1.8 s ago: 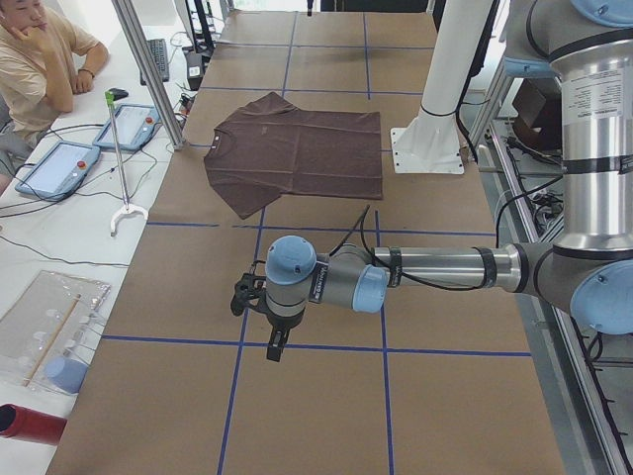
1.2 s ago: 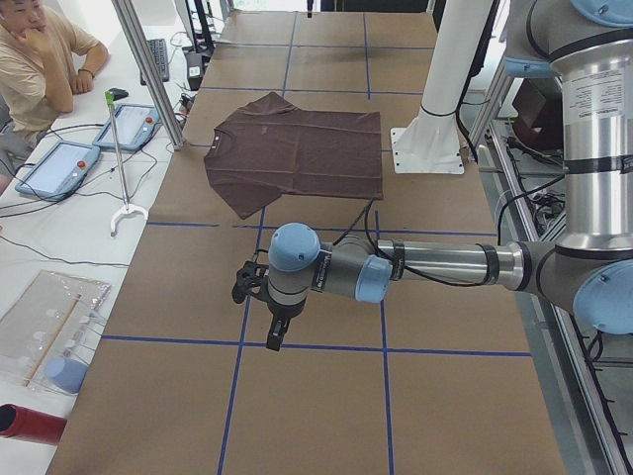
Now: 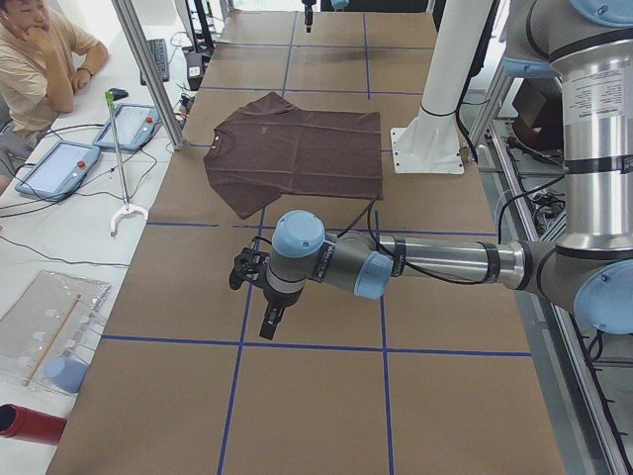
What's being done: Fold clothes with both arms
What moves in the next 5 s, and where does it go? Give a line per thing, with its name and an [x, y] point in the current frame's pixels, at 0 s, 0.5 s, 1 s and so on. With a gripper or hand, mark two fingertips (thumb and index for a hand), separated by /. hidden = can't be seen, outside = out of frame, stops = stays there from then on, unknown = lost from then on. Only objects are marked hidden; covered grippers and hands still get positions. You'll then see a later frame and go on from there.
robot's left gripper: [267, 333]/[280, 300] [267, 323]/[281, 290] [267, 313]/[282, 281] [267, 304]/[282, 272] [267, 303]/[283, 271] [267, 302]/[282, 270] [267, 301]/[282, 269] [266, 297]/[282, 265] [266, 292]/[282, 260] [266, 286]/[280, 254] [253, 254]/[262, 224]
robot's right gripper: [310, 30]/[309, 23] [292, 55]/[293, 47] [268, 90]/[272, 81] [263, 95]/[267, 88] [268, 93]/[272, 87] [271, 94]/[273, 89] [273, 93]/[273, 93] [267, 99]/[267, 99] [256, 108]/[256, 108] [252, 114]/[255, 112] [252, 106]/[260, 99]

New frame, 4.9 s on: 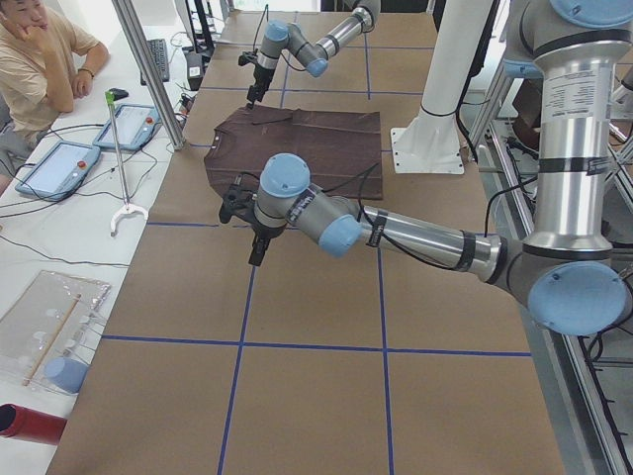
hand on the left: [29, 31]/[17, 26] [29, 31]/[16, 26] [34, 32]/[28, 26] [39, 33]/[41, 26] [37, 32]/[40, 25] [33, 26]/[36, 15] [34, 24]/[37, 11] [40, 27]/[44, 15] [43, 28]/[47, 18] [40, 26]/[44, 17] [38, 26]/[42, 17]
robot's left gripper: [255, 260]/[265, 229] [244, 222]/[249, 197] [239, 217]/[241, 197] [240, 211]/[241, 195] [240, 217]/[241, 203] [240, 219]/[241, 207] [241, 220]/[241, 210] [241, 215]/[241, 213] [242, 195]/[242, 195] [249, 169]/[249, 168] [249, 168]/[249, 167]
robot's right gripper: [251, 108]/[259, 102] [265, 80]/[274, 76] [276, 70]/[284, 66] stops

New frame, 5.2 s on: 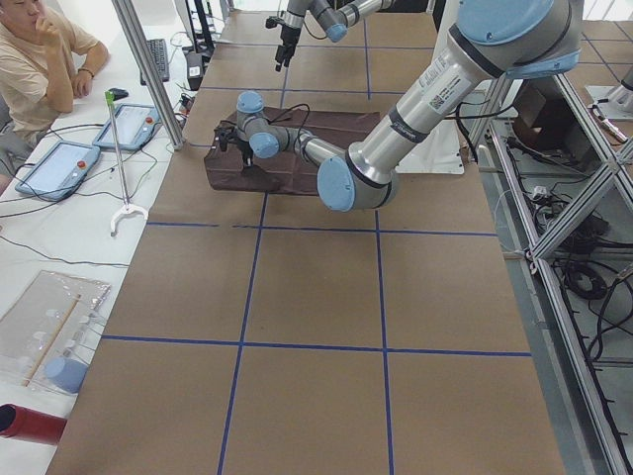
robot's left gripper: [247, 167]/[247, 167] [252, 160]/[251, 152] [274, 159]/[273, 145] [284, 165]/[283, 150] [284, 169]/[283, 153] [284, 170]/[283, 153] [284, 169]/[283, 152] [284, 168]/[283, 152] [285, 171]/[283, 155] [285, 169]/[283, 153] [295, 167]/[292, 150]
robot's right gripper: [279, 71]/[286, 66] [282, 74]/[290, 71] [316, 89]/[325, 84] [353, 108]/[362, 100] [369, 115]/[377, 108] [369, 116]/[378, 109] [371, 114]/[378, 109] [373, 115]/[379, 110] stops

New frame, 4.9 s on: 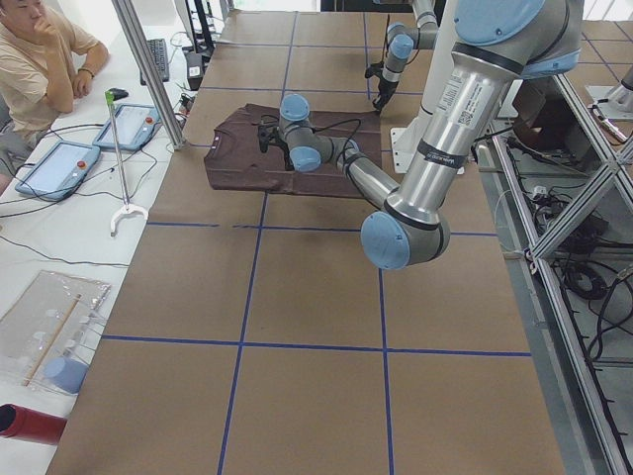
robot's left gripper: [291, 167]/[289, 150] [333, 181]/[328, 165] [366, 195]/[359, 181] [379, 200]/[371, 187] [380, 201]/[373, 189] [380, 201]/[374, 190] [382, 201]/[376, 191] [382, 200]/[377, 192] [380, 193]/[379, 193] [394, 171]/[394, 171] [391, 160]/[391, 159]
robot's right gripper: [378, 113]/[378, 113] [376, 111]/[376, 111] [375, 111]/[375, 111] [375, 110]/[375, 110] [375, 110]/[375, 110] [374, 110]/[374, 110] [374, 110]/[374, 110] [374, 110]/[374, 110] [374, 110]/[374, 109] [380, 103]/[380, 102] [367, 93]/[368, 93]

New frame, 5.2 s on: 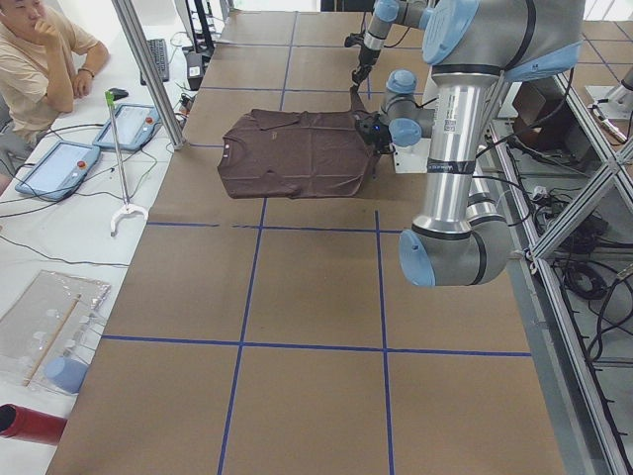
dark brown T-shirt: [299, 152] [285, 153] [277, 154] [270, 154] [265, 153] stops
robot's left gripper: [370, 154]/[370, 153] [304, 164]/[304, 163] [260, 176]/[260, 176] [241, 181]/[241, 181] [237, 177]/[237, 176] [234, 175]/[234, 175] [234, 182]/[233, 180] [235, 178]/[233, 169] [242, 175]/[240, 166] stops
robot's right gripper: [351, 90]/[351, 90] [305, 90]/[305, 90] [265, 101]/[265, 100] [249, 102]/[249, 102] [245, 100]/[245, 100] [242, 97]/[242, 97] [242, 98]/[243, 98] [241, 98]/[244, 97] [270, 102]/[280, 98] [290, 108]/[300, 103] [297, 112]/[304, 108]

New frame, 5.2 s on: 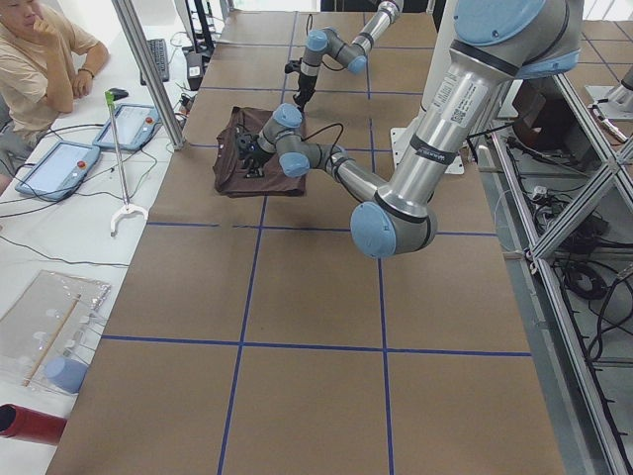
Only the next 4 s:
dark brown T-shirt: [261, 153] [287, 144] [312, 135] [331, 129] stops
hand on the left: [32, 26]/[38, 17] [36, 26]/[42, 18] [40, 26]/[46, 18] [42, 27]/[46, 19] [37, 29]/[34, 22] [32, 30]/[23, 25] [28, 32]/[14, 27] stops
robot's left gripper: [245, 177]/[243, 168] [245, 177]/[243, 168] [253, 164]/[252, 156] [265, 153]/[263, 145] [297, 152]/[295, 144] [326, 167]/[320, 155] [335, 176]/[328, 164] [336, 176]/[331, 166] [332, 176]/[329, 170]
robot's right gripper: [300, 111]/[302, 110] [305, 107]/[305, 107] [356, 89]/[356, 89] [390, 92]/[391, 90] [363, 88]/[370, 82] [338, 81]/[347, 77] [333, 85]/[342, 81] stops

